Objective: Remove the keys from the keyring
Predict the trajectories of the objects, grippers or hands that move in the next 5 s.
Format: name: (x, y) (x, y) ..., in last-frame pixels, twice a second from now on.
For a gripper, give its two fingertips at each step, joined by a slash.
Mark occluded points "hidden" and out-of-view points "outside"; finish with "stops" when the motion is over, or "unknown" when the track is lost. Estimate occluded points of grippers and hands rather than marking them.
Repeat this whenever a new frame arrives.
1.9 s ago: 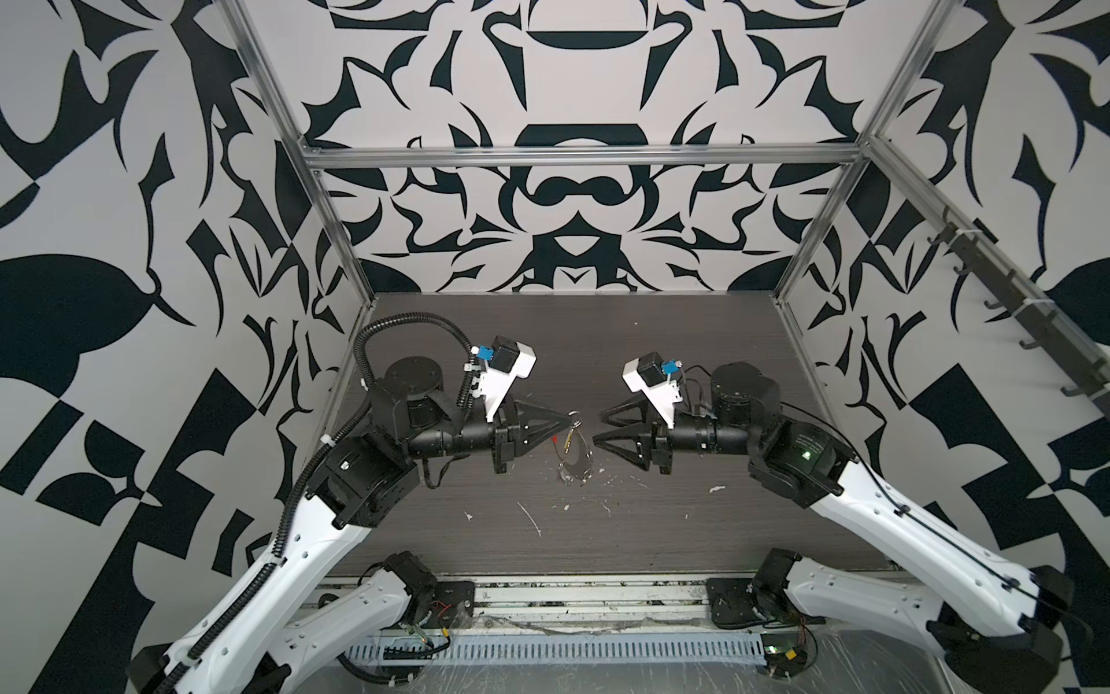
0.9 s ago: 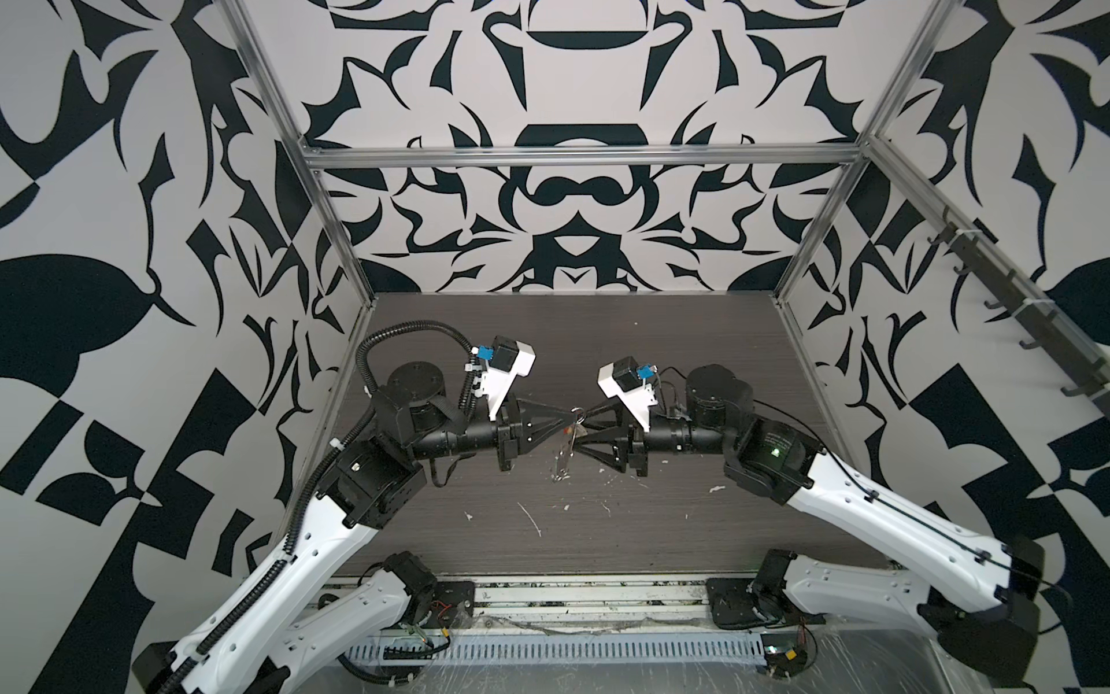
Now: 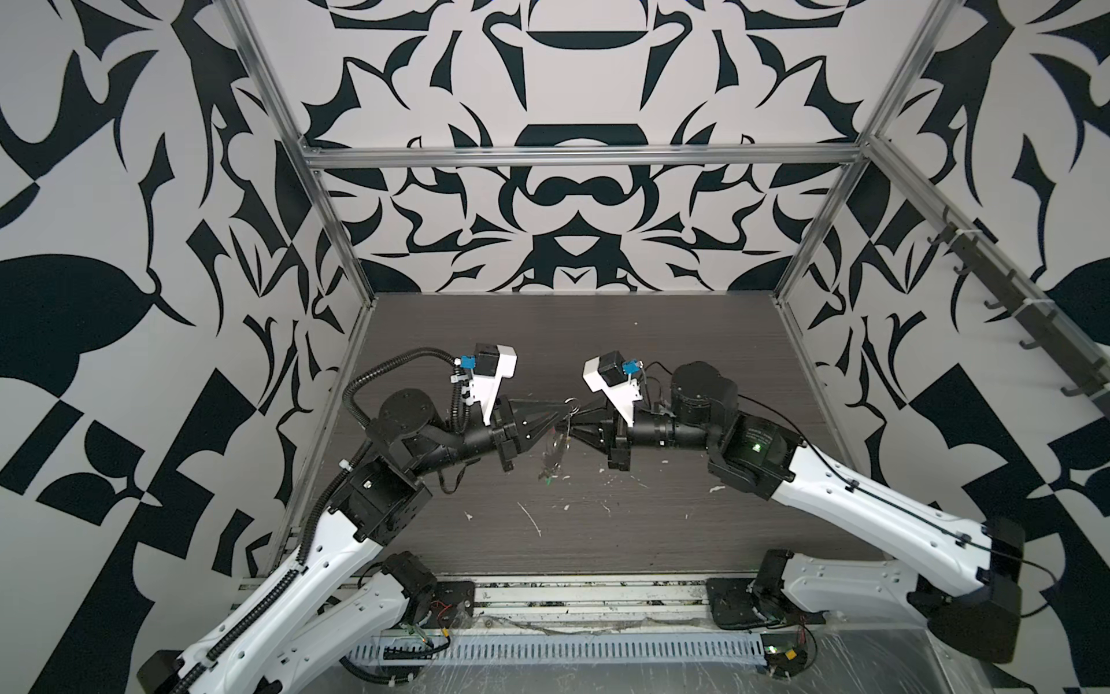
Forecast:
large metal keyring with red grip: (558, 442) (553, 427) (555, 430) (538, 421) (541, 435) (537, 431) (542, 431) (556, 431) (557, 435) (560, 431) (560, 440)
yellow-tagged key: (565, 435) (556, 435) (582, 445) (610, 437) (584, 463) (581, 455) (579, 449) (579, 449) (579, 449) (579, 449) hidden
green-tagged key: (548, 472) (537, 460) (550, 474) (541, 448) (539, 471) (531, 455) (534, 453) (549, 455) (554, 471) (563, 465) (552, 467)
robot's left gripper: (568, 407)/(568, 408) (567, 401)/(568, 402) (549, 400)/(549, 401) (536, 403)/(536, 403) (536, 404)/(536, 405) (535, 407)/(535, 408) (536, 407)/(536, 408) (548, 404)/(548, 405) (553, 406)/(553, 407) stops
robot's right gripper: (555, 427)/(556, 425) (542, 425)/(543, 424) (573, 437)/(573, 435) (605, 426)/(606, 425) (576, 453)/(577, 453) (569, 444)/(590, 440) (591, 411)/(613, 403) (598, 426)/(610, 411) (591, 448)/(598, 431) (570, 479)/(575, 454) (570, 467)/(575, 445)

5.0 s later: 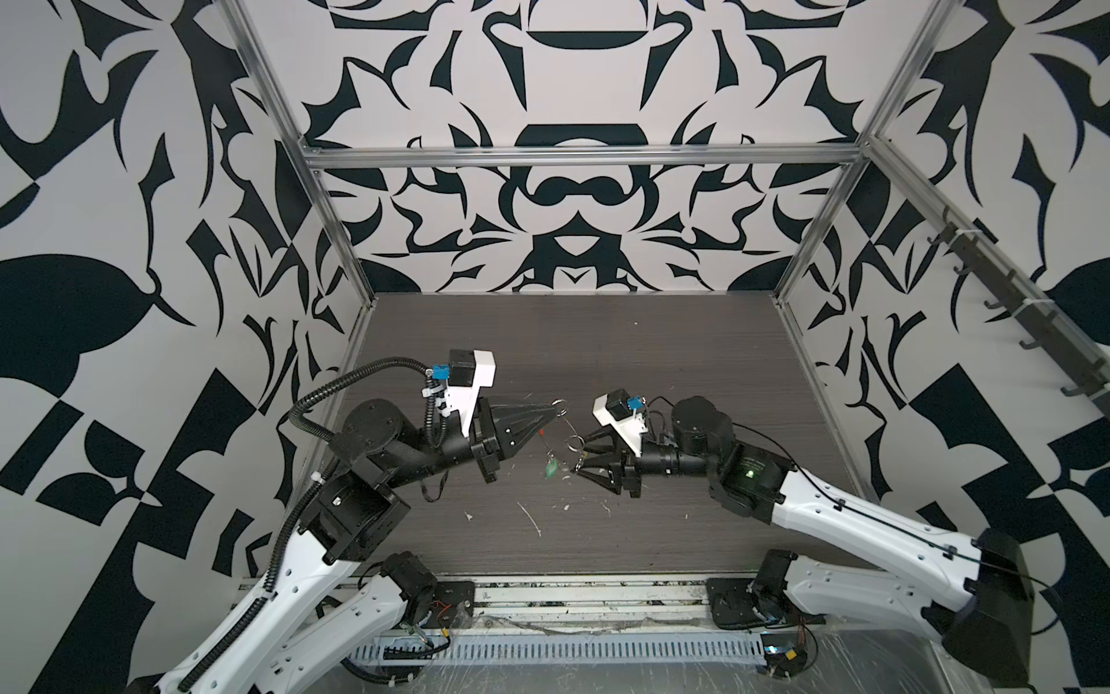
large metal keyring with red grip: (560, 441) (562, 444) (565, 446) (567, 443) (562, 444) (559, 440) (554, 438) (544, 453) (539, 470) (538, 476) (550, 454)
green-tagged key: (552, 467) (553, 486) (555, 468) (562, 467) (562, 473) (558, 471) (573, 460) (578, 455) (571, 460) (570, 462) (589, 446)
robot's left gripper: (556, 410)/(556, 410) (559, 412)/(559, 413) (561, 417)/(561, 418) (560, 414)/(560, 415) (559, 412)/(560, 413) (550, 409)/(551, 410) (531, 423)/(532, 423) (493, 410)/(513, 424) (518, 402)/(539, 418) (553, 429)/(563, 441) (524, 424)/(547, 441)
robot's right gripper: (571, 468)/(576, 446) (573, 462)/(579, 442) (569, 469)/(576, 444) (559, 477)/(563, 454) (556, 465)/(558, 452) (560, 456)/(560, 456) (582, 446)/(582, 446) (583, 433)/(583, 432) (570, 440)/(570, 439) (572, 448)/(572, 447) (593, 425)/(593, 424)

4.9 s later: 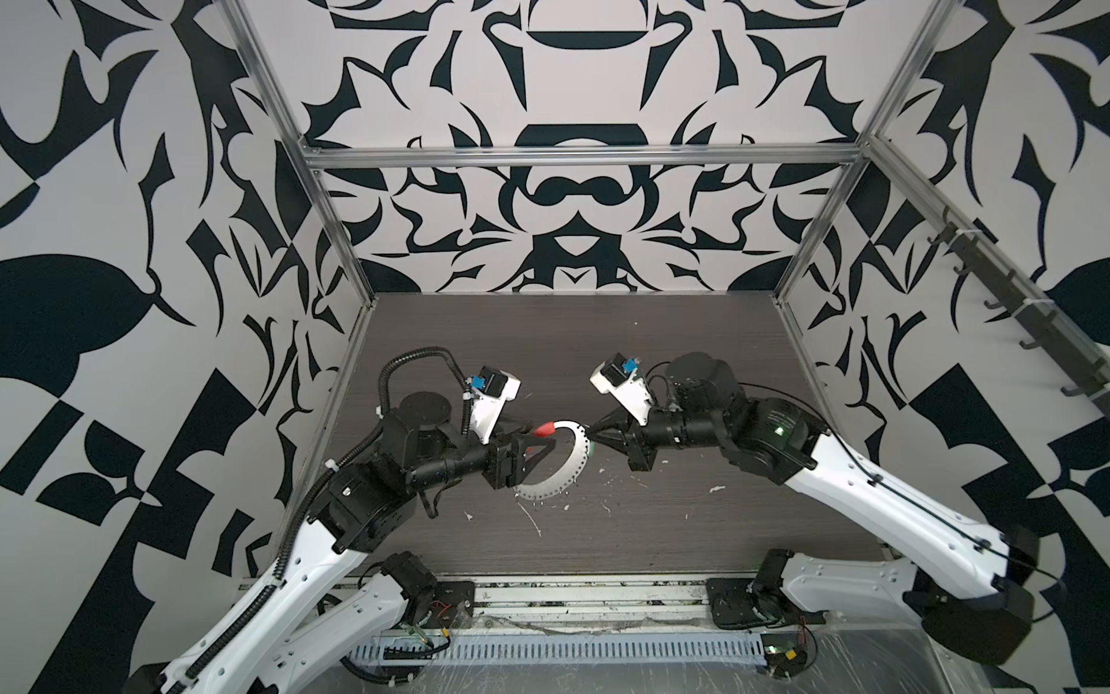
large metal keyring with red grip: (550, 460) (553, 432) (554, 410) (561, 418) (603, 444) (582, 442) (565, 438) (559, 433) (561, 429) stops
green-tagged key: (588, 449) (593, 432) (595, 419) (592, 429) (608, 446) (593, 445) (579, 446) (574, 445) (570, 436) (570, 422) (569, 413)
robot's left gripper: (533, 425)/(554, 443) (508, 423)/(536, 436) (536, 414)/(544, 417) (521, 397)/(527, 395) (500, 388)/(515, 385) (552, 405)/(557, 417) (573, 432)/(576, 440) (571, 428)/(574, 433) (569, 426)/(569, 426) (562, 402)/(562, 403) (564, 393)/(564, 393)
robot's right gripper: (588, 434)/(588, 433) (604, 404)/(604, 403) (597, 403)/(597, 403) (594, 417)/(594, 417) (599, 428)/(599, 427) (585, 441)/(585, 440) (580, 434)/(580, 434) (576, 432)/(576, 432) (577, 430)/(579, 418) (584, 408)/(589, 387) (572, 399)/(574, 388)

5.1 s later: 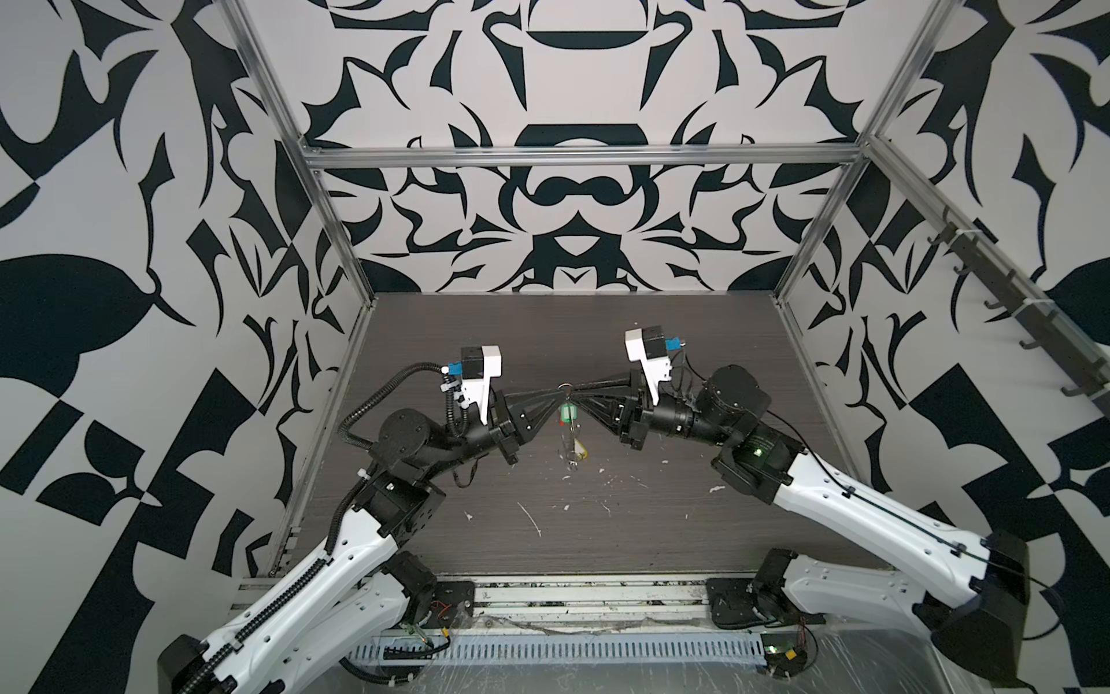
large metal keyring with red grip: (569, 429) (569, 429) (574, 437) (578, 446) (579, 445) (572, 437) (568, 438) (568, 437) (569, 429) (579, 438) (582, 452)
green-tagged key: (569, 411) (569, 415) (575, 431) (581, 448) (580, 448) (573, 440) (566, 427) (565, 420) (567, 422) (584, 433) (588, 448)
robot's left gripper: (564, 392)/(564, 393) (563, 390)/(567, 397) (560, 402)/(568, 418) (573, 420)/(577, 428) (574, 429)/(575, 430) (567, 424)/(567, 425) (562, 408)/(562, 408) (561, 398)/(561, 399) (560, 395)/(564, 401) (556, 402)/(564, 416) (574, 417)/(580, 428)
robot's right gripper: (571, 396)/(571, 391) (570, 397)/(570, 397) (582, 418)/(582, 418) (584, 434)/(584, 433) (583, 432)/(583, 432) (589, 430)/(592, 411) (573, 409)/(578, 394) (570, 399)/(572, 390) (569, 399)/(569, 399) (586, 410)/(586, 410) (587, 432)/(587, 432)

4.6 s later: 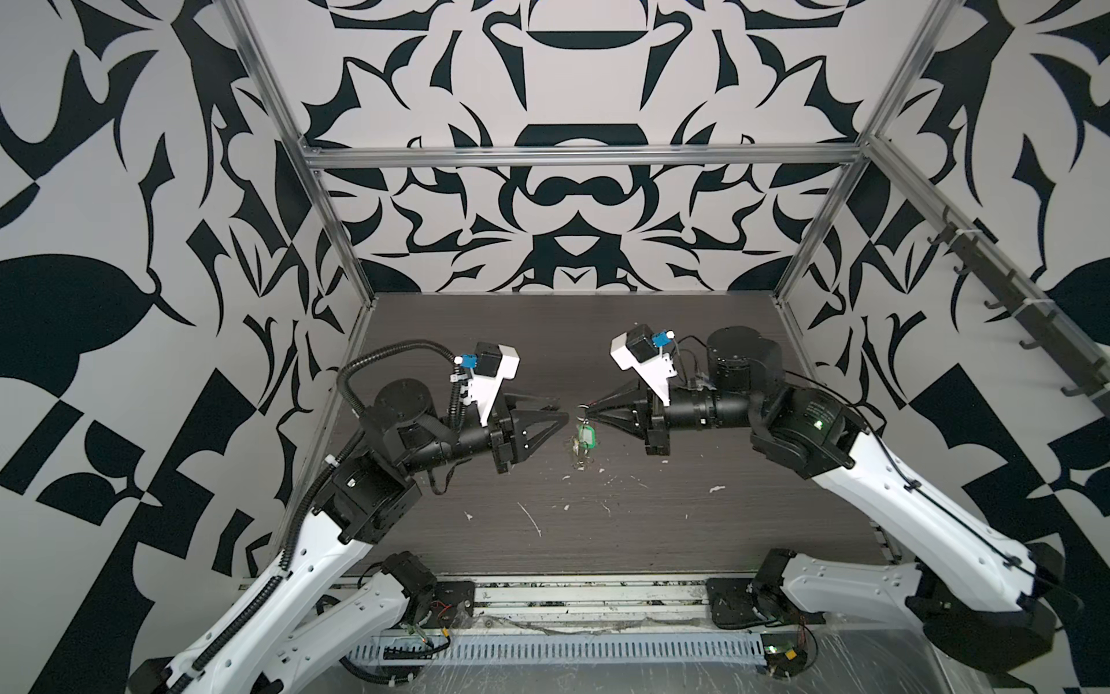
green-tagged key: (588, 435) (588, 451) (585, 452) (583, 457) (576, 449) (570, 429) (568, 420) (566, 415) (570, 424) (572, 440) (574, 446)
robot's left gripper: (561, 404)/(569, 418) (575, 419)/(580, 429) (580, 430)/(583, 437) (582, 435)/(582, 435) (568, 425)/(568, 425) (561, 402)/(561, 403) (559, 395)/(559, 396) (560, 394)/(560, 395) (561, 398)/(565, 405) (556, 408)/(563, 425) (572, 419)/(578, 432)
robot's right gripper: (587, 413)/(587, 413) (588, 432)/(588, 432) (586, 435)/(586, 434) (586, 436)/(586, 436) (594, 424)/(599, 405) (578, 407)/(584, 390) (568, 402)/(573, 387) (566, 395)/(568, 390) (571, 401)/(571, 400) (576, 421)/(576, 421) (577, 425)/(577, 424)

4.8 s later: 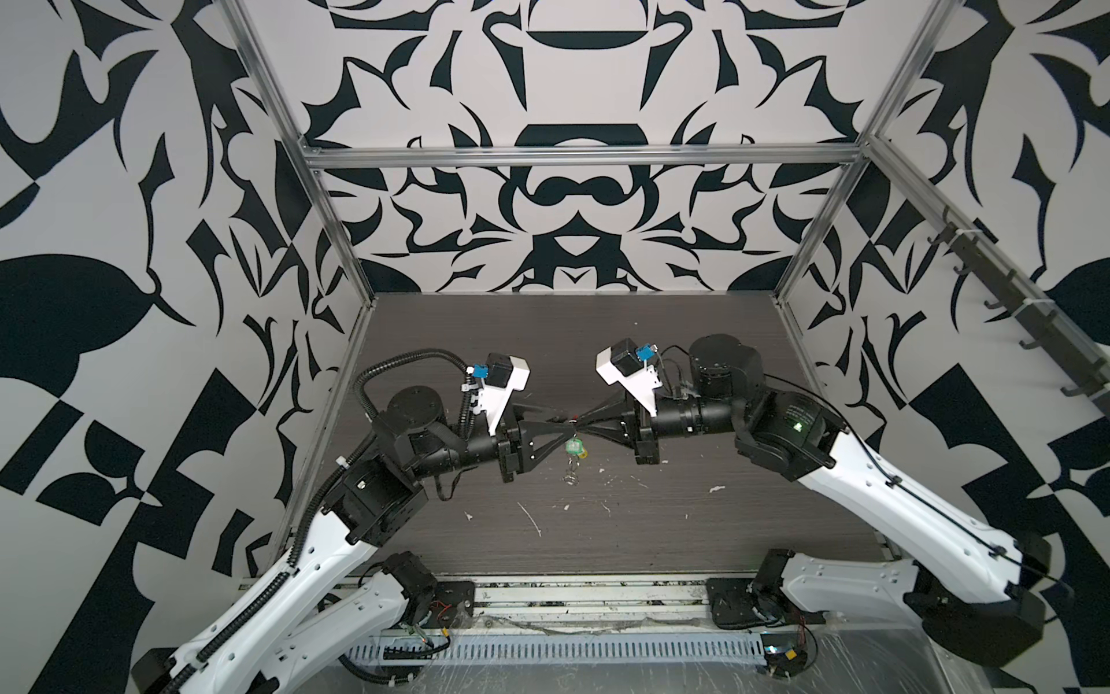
green-tagged key: (574, 446) (574, 446) (573, 445) (569, 443) (564, 434) (563, 427) (566, 423) (568, 419) (573, 415) (578, 414) (582, 412)
robot's left gripper: (567, 416)/(574, 431) (563, 420)/(570, 434) (572, 422)/(575, 429) (571, 425)/(571, 425) (564, 415)/(564, 416) (563, 406)/(563, 407) (565, 404)/(565, 404) (566, 405)/(566, 405) (564, 405)/(564, 405) (558, 408)/(559, 408) (559, 413)/(559, 414)
robot's right gripper: (576, 426)/(576, 425) (577, 426)/(577, 425) (575, 425)/(575, 425) (574, 422)/(574, 422) (586, 419)/(594, 394) (569, 439)/(580, 408) (565, 434)/(573, 413) (560, 431)/(564, 420) (562, 426)/(563, 424) (572, 420)/(572, 419) (574, 421)/(575, 419)

